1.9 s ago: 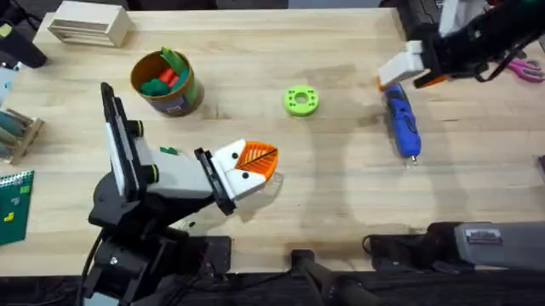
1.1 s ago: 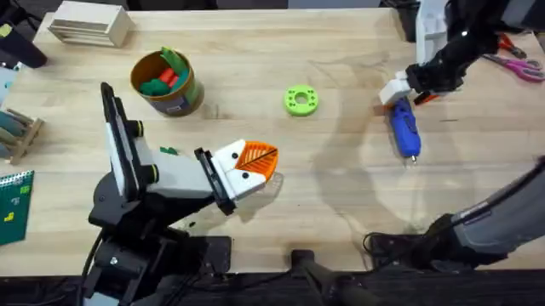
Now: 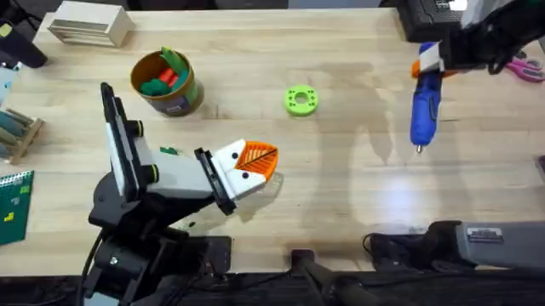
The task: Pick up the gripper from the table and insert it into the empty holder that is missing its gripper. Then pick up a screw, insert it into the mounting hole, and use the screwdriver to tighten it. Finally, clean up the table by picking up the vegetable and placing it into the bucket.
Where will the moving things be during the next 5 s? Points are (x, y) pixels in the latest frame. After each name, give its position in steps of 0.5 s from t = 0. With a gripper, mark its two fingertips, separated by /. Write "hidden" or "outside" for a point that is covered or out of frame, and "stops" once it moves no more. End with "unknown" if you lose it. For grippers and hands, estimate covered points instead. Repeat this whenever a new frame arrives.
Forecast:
blue electric screwdriver: (427, 96) (395, 54) (294, 54) (212, 56) (210, 63) (209, 66) (209, 69) (208, 66) (212, 52) (272, 65) (332, 78)
right gripper: (413, 72)/(439, 72) (385, 28)/(407, 20) (269, 21)/(299, 9) (176, 21)/(214, 1) (172, 43)/(214, 8) (170, 49)/(211, 12) (172, 53)/(211, 15) (170, 50)/(210, 14) (172, 32)/(212, 5) (242, 55)/(270, 32) (312, 77)/(328, 58)

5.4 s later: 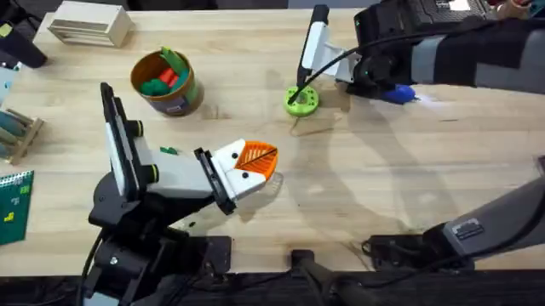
green toy vegetable: (175, 165) (175, 165) (175, 165) hidden hidden hidden (175, 165) (174, 168) (162, 110) (146, 51) (159, 66)
left gripper: (277, 148)/(278, 150) (275, 145)/(280, 153) (268, 135)/(287, 165) (214, 114)/(257, 135) (176, 120)/(224, 120) (168, 146)/(207, 133) (161, 172)/(191, 147) (165, 168)/(181, 159) (152, 109)/(169, 99) (134, 51)/(152, 39) (141, 72)/(172, 46)
right gripper: (368, 94)/(375, 79) (350, 94)/(366, 69) (332, 81)/(353, 60) (317, 74)/(337, 60) (312, 76)/(330, 64) stops

